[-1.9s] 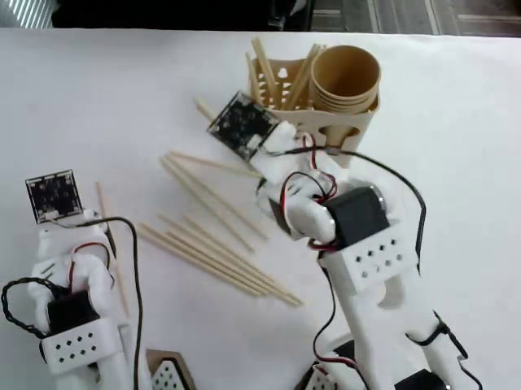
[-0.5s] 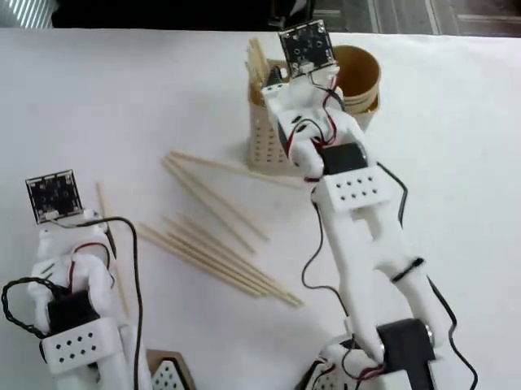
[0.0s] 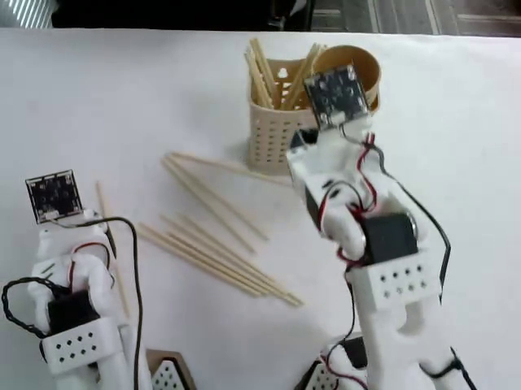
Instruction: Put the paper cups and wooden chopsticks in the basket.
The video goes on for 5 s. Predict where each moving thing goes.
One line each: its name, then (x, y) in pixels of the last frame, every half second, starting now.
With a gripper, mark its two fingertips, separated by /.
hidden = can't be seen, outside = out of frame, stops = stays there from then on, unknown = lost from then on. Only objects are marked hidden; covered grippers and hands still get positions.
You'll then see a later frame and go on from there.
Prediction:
wooden chopstick: (113, 250) (113, 250) (113, 250) (113, 250) (103, 234) (103, 213) (139, 123) (208, 63) (264, 66) (270, 79) hidden
left gripper: (80, 221)/(91, 219) (77, 217)/(89, 216) (74, 211)/(91, 211) (88, 219)/(112, 219) (98, 223)/(109, 223) (99, 200)/(107, 200) (135, 118)/(143, 119) (204, 59)/(212, 62) (258, 57)/(266, 60) (266, 68)/(274, 71) (256, 71)/(277, 76)
right gripper: (299, 131)/(317, 128) (304, 200)/(319, 196) (310, 211)/(324, 209) stops

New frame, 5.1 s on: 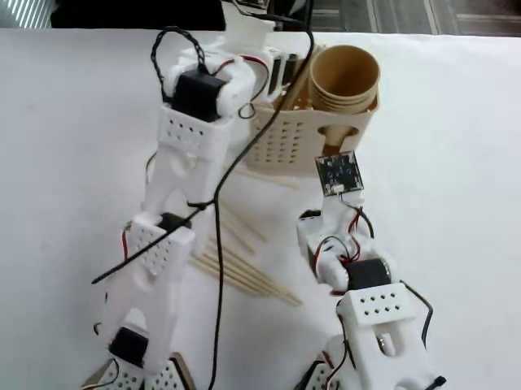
wooden chopstick: (217, 197) (217, 197) (217, 197) (217, 197) (217, 197) (217, 197) (216, 199) (216, 204) (216, 209) stops
left gripper: (254, 71)/(278, 77) (165, 72)/(189, 74) (92, 112)/(107, 111) (54, 171)/(68, 167) (72, 211)/(85, 207) stops
right gripper: (310, 211)/(324, 209) (310, 211)/(324, 209) (305, 212)/(319, 208) (274, 212)/(287, 206) (217, 208)/(230, 197) (207, 211)/(223, 199) (201, 213)/(216, 201) (204, 213)/(215, 204) (206, 211)/(214, 205) (207, 201)/(214, 195) (214, 179)/(221, 173)

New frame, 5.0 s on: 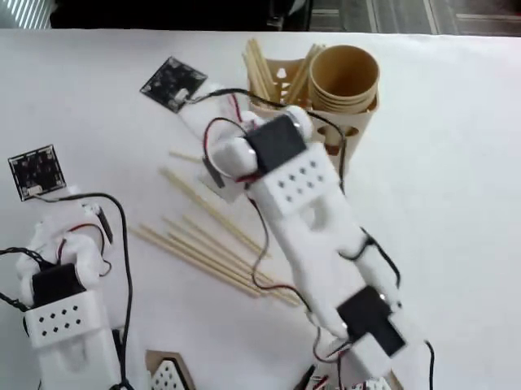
wooden chopstick: (216, 211) (216, 211) (216, 211) (216, 211) (216, 211) (216, 211) (216, 211) (218, 209) (230, 197) (245, 149) (260, 101)
right gripper: (214, 179)/(221, 173) (261, 144)/(269, 139) (282, 141)/(290, 138) (289, 93)/(298, 91) (255, 104)/(271, 101) (227, 156)/(243, 148) (203, 214)/(218, 202) (204, 212)/(217, 202) (220, 193)/(226, 188) (236, 141)/(244, 137) (252, 88)/(261, 85)

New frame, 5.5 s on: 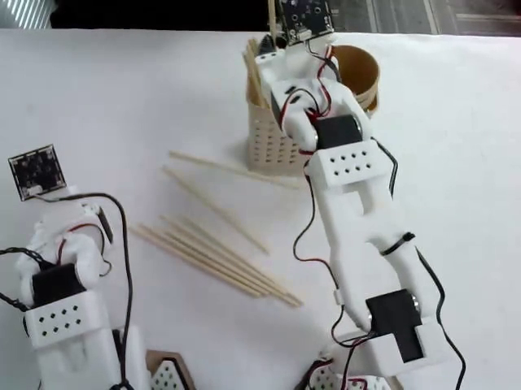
wooden chopstick: (275, 54) (272, 69) (271, 75) (271, 75) (271, 75) (271, 75) (271, 75) (271, 75) (271, 75) (271, 78) (269, 91)
wooden chopstick: (204, 258) (204, 258) (204, 258) (204, 258) (214, 242) (220, 241) (230, 239) (228, 245) (224, 253) (220, 259) (220, 259)
wooden chopstick: (232, 269) (232, 269) (232, 269) (232, 269) (241, 251) (243, 251) (245, 250) (247, 251) stops
wooden chopstick: (222, 254) (222, 254) (222, 254) (222, 254) (228, 237) (221, 215) (202, 161) (222, 120) (251, 81) (274, 59) (268, 93)
wooden chopstick: (243, 260) (243, 260) (243, 260) (243, 260) (246, 243) (248, 243) (253, 240) (242, 226) (228, 209) (217, 196) (217, 196)
left gripper: (72, 213)/(85, 209) (61, 213)/(74, 209) (55, 215)/(68, 210) (50, 217)/(64, 211) (50, 217)/(64, 211) (50, 217)/(64, 211) (50, 217)/(64, 211) (50, 217)/(64, 211) (50, 217)/(64, 211) (52, 216)/(65, 211) (61, 211)/(74, 207)
right gripper: (269, 36)/(278, 34) (247, 129)/(260, 121) (227, 205)/(243, 191) (210, 268)/(226, 249) (217, 246)/(227, 234) (217, 227)/(225, 218) (217, 183)/(225, 175) (232, 132)/(242, 127) (252, 80)/(264, 78) (270, 43)/(285, 43) (281, 82)/(304, 80)

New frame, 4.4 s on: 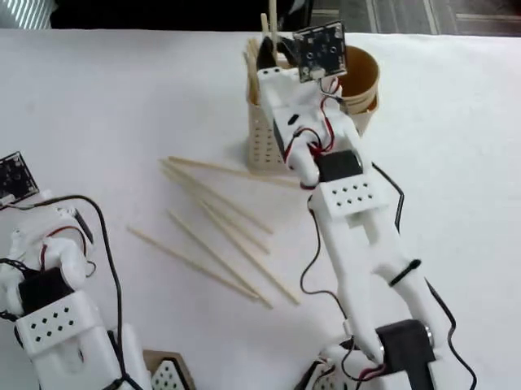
wooden chopstick: (271, 75) (269, 91) stops
wooden chopstick: (194, 262) (194, 262) (194, 262) (194, 262) (194, 262) (196, 259) (200, 241) (199, 211) (177, 200) (173, 197) (173, 197)
wooden chopstick: (220, 259) (220, 259) (220, 259) (220, 259) (220, 259) hidden hidden (219, 189) (262, 76) (270, 66) (269, 82)
wooden chopstick: (275, 50) (268, 93) stops
left gripper: (50, 217)/(64, 211) (57, 214)/(70, 209) (77, 202)/(90, 199) (67, 208)/(80, 204) (58, 214)/(71, 210) (50, 219)/(64, 214) (51, 221)/(64, 215) stops
right gripper: (268, 38)/(281, 38) (278, 63)/(303, 62) (291, 158)/(311, 151) (257, 200)/(274, 187) (222, 242)/(238, 223) (197, 264)/(208, 252) (199, 246)/(206, 238) (216, 198)/(224, 191) (259, 83)/(269, 79) (271, 52)/(287, 49) (275, 41)/(298, 40)

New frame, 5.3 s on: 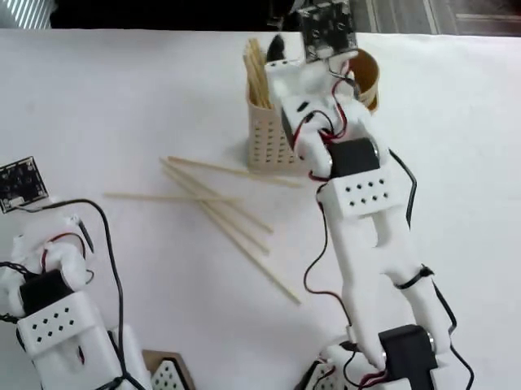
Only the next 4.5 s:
wooden chopstick: (173, 197) (173, 197) (173, 197) (173, 195) (178, 167) (169, 109) (201, 32) (281, 16) (286, 33) (279, 49)
right gripper: (278, 35)/(304, 34) (217, 177)/(236, 163) (205, 206)/(223, 190) (213, 200)/(223, 190) (217, 183)/(225, 175) (216, 147)/(223, 141) (235, 67)/(244, 61) (274, 9)/(286, 6) (277, 19)/(290, 17) (270, 34)/(286, 32)

